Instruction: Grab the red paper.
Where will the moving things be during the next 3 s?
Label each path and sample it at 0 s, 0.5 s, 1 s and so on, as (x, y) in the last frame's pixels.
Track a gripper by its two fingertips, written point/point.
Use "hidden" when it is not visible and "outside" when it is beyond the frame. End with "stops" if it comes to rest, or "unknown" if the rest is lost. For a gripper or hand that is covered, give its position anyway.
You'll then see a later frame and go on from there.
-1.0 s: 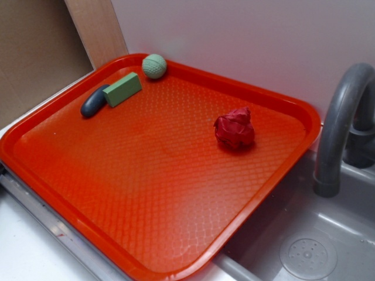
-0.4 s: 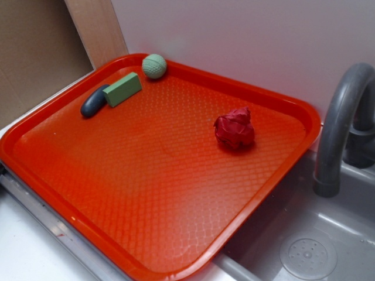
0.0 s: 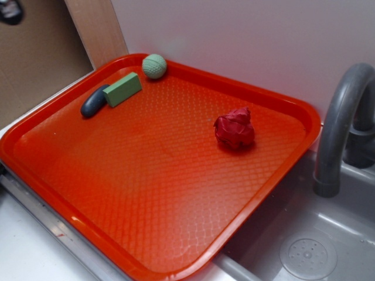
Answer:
crumpled red paper: (234, 128) (234, 128) (234, 128) (234, 128) (234, 128) (234, 130) (220, 130)
robot's right gripper: outside/(22, 18) (106, 37)/(137, 37) (188, 72)/(226, 83) (211, 101)/(247, 119) (213, 120)/(247, 139) (223, 126)/(248, 139) (181, 100)/(205, 109)

